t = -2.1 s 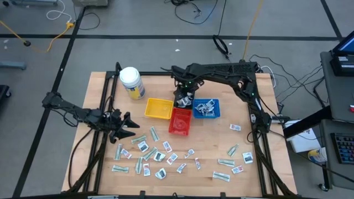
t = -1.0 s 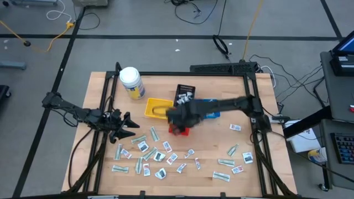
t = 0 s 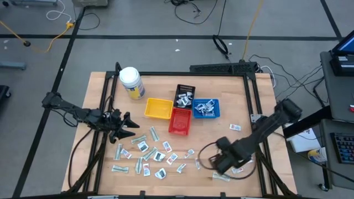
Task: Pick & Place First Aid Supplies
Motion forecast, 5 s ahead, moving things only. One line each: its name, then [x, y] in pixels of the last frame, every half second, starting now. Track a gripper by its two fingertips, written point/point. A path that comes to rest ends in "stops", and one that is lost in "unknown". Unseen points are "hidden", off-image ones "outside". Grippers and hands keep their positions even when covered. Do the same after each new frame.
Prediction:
white and green square packet: [248, 158] [248, 158] [248, 158] [248, 158] [245, 154] hidden [213, 121] [201, 111] [186, 99] stops
robot's right gripper: [221, 159]/[228, 156] [246, 153]/[252, 150] [242, 156]/[248, 153] [245, 158]/[246, 157] [243, 154]/[243, 153] [238, 145]/[238, 145] [217, 125]/[217, 125] [195, 106]/[195, 106] [183, 96]/[183, 96] [182, 99]/[183, 98] [180, 100]/[185, 94]

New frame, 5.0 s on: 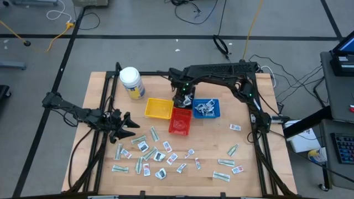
small white and red packet: [235, 127] [235, 127] [235, 127] [235, 127] [235, 127] hidden hidden hidden hidden [180, 114] [178, 117]
robot's right gripper: [180, 100]/[185, 94] [186, 104]/[189, 97] [201, 118]/[203, 110] [233, 126]/[235, 118] [239, 129]/[240, 121] [238, 130]/[240, 123] [239, 126]/[239, 125] [237, 125]/[237, 125] [218, 123]/[218, 123] [194, 120]/[194, 120] [181, 119]/[181, 119]

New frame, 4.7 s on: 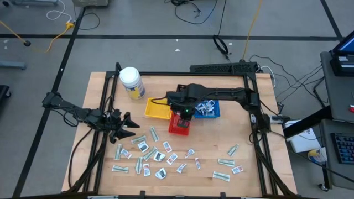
small white and red packet: [180, 114] [177, 119] [178, 124] [178, 126] stops
robot's right gripper: [187, 119]/[187, 119] [181, 120]/[181, 120] [182, 126]/[183, 123] [182, 124]/[185, 118] [189, 126]/[194, 122] [205, 144]/[210, 139] [228, 161]/[232, 156] [238, 172]/[240, 165] [236, 174]/[238, 168] [237, 169]/[238, 169] [239, 164]/[239, 164]

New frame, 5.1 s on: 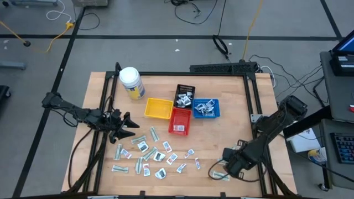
robot's right gripper: [238, 162]/[238, 162] [224, 152]/[224, 152] [202, 137]/[202, 137] [185, 125]/[185, 125] [178, 123]/[178, 123] [177, 127]/[178, 123] [175, 122]/[180, 119] [181, 135]/[187, 132] [187, 156]/[193, 153] [194, 165]/[200, 163] [195, 164]/[201, 163]

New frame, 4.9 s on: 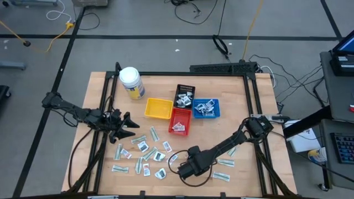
robot's right gripper: [196, 164]/[201, 163] [198, 164]/[199, 163] [199, 158]/[199, 158] [203, 150]/[203, 150] [198, 133]/[198, 133] [192, 122]/[192, 122] [184, 121]/[184, 121] [182, 124]/[182, 124] [183, 124]/[184, 119] [184, 120]/[182, 113] [184, 125]/[181, 118]

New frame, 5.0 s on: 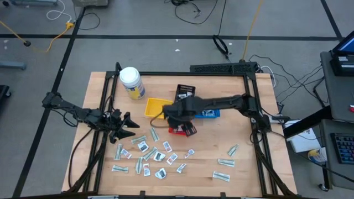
robot's right gripper: [184, 125]/[181, 118] [186, 146]/[181, 139] [190, 155]/[185, 149] [191, 156]/[186, 150] [188, 155]/[188, 154] [195, 150]/[195, 150] [196, 148]/[196, 148] [189, 129]/[189, 129] [185, 118]/[185, 118] [181, 121]/[181, 121] [181, 124]/[180, 120]

